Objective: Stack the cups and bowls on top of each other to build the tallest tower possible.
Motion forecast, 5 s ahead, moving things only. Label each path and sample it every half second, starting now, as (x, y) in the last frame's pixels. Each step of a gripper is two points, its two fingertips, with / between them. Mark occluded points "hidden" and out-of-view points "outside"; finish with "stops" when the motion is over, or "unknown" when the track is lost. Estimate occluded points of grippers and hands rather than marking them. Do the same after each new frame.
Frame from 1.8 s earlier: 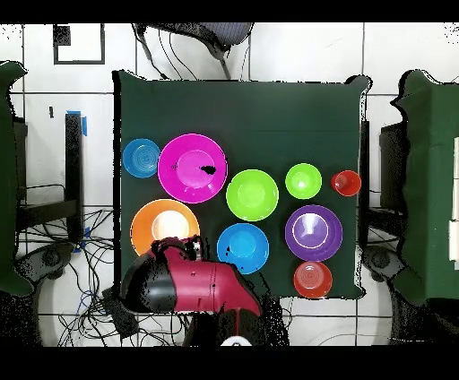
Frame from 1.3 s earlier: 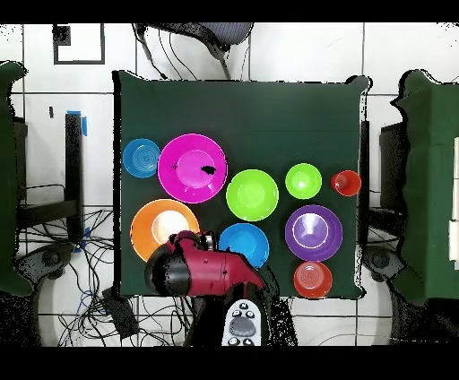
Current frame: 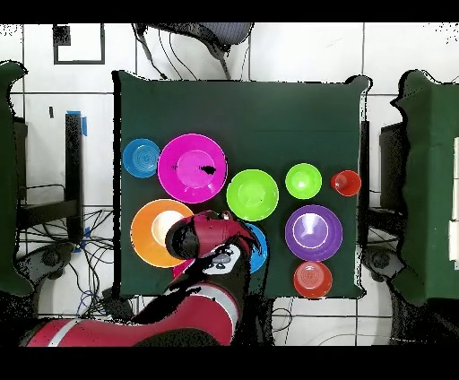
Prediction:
lime green bowl: (252, 195) (253, 194) (255, 191) (258, 184) stops
gripper: (219, 216)/(231, 214) (226, 218)/(237, 215) (229, 217)/(240, 215) (226, 205)/(238, 203) (222, 201)/(234, 199) (221, 202)/(234, 200) (220, 200)/(233, 198) (215, 192)/(228, 190) (225, 178)/(239, 179) (242, 177)/(255, 181) (230, 178)/(243, 183)

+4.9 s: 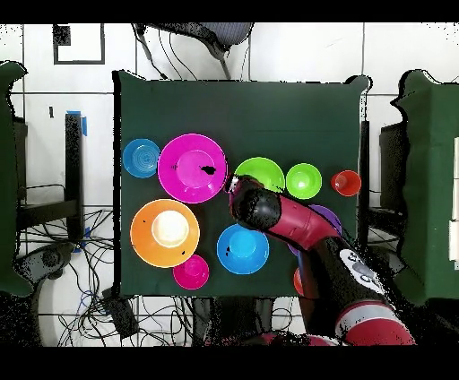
large magenta bowl: (192, 168) (192, 168) (192, 168) (193, 171) (195, 181) (197, 180) (194, 181) (195, 180) (195, 180) (196, 181) (198, 183)
gripper: (236, 178)/(249, 182) (211, 180)/(223, 184) (190, 185)/(203, 189) (179, 196)/(192, 199) (187, 201)/(199, 202) (197, 195)/(210, 197) (208, 189)/(221, 191) (217, 186)/(231, 188) (217, 186)/(231, 188) (212, 194)/(226, 196) (213, 205)/(226, 206)

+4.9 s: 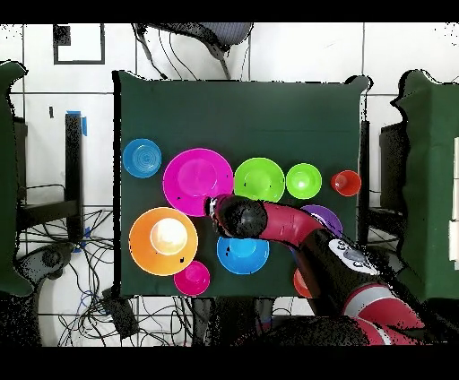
large magenta bowl: (198, 182) (199, 186) (201, 187) (204, 191) (204, 185) (200, 182) (186, 186) (175, 198) (178, 196) (188, 188) (203, 181)
large orange bowl: (164, 241) (163, 242) (163, 242) (163, 242) (163, 242) (162, 243) (160, 248) stops
gripper: (212, 203)/(225, 204) (223, 206)/(236, 207) (228, 203)/(241, 204) (234, 203)/(247, 204) (231, 202)/(243, 205) (210, 204)/(220, 208) (202, 211)/(202, 211) (203, 217)/(203, 217) (209, 211)/(209, 211) (221, 202)/(221, 202) (231, 199)/(231, 199)

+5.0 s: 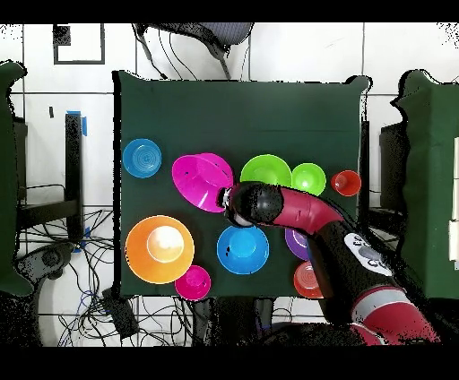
large magenta bowl: (203, 181) (208, 179) (205, 174) (204, 170) (210, 168) (222, 170) (234, 170) (236, 172) (237, 176) (250, 177) (265, 174)
gripper: (232, 199)/(232, 199) (228, 203)/(228, 203) (223, 198)/(223, 198) (222, 195)/(222, 195) (229, 197)/(229, 197) (246, 197)/(246, 197) (258, 195)/(258, 195) (258, 197)/(258, 197) (263, 200)/(263, 200) (280, 200)/(280, 200) (291, 196)/(291, 196)

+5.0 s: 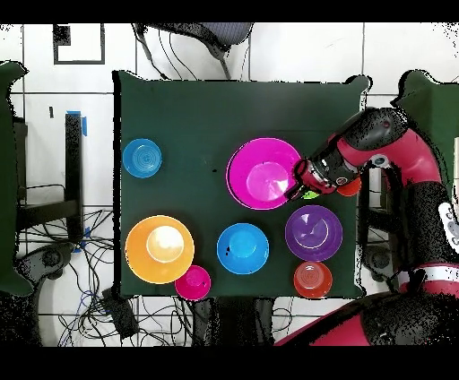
gripper: (291, 196)/(291, 196) (289, 198)/(289, 198) (290, 196)/(290, 196) (290, 188)/(299, 193) (289, 188)/(299, 192) (288, 192)/(298, 197) (287, 199)/(298, 204) (289, 194)/(300, 197) (292, 187)/(306, 189) (285, 176)/(300, 176) (286, 170)/(302, 169)

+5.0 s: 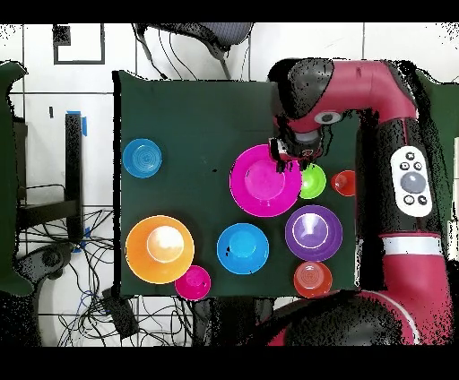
gripper: (286, 170)/(302, 169) (287, 160)/(303, 157) (292, 138)/(308, 133) (308, 133)/(324, 127) (329, 142)/(345, 137) (340, 150)/(356, 146) (335, 161)/(351, 158) (325, 166)/(340, 165) (324, 174)/(339, 173) (327, 181)/(342, 179) (327, 184)/(341, 182)

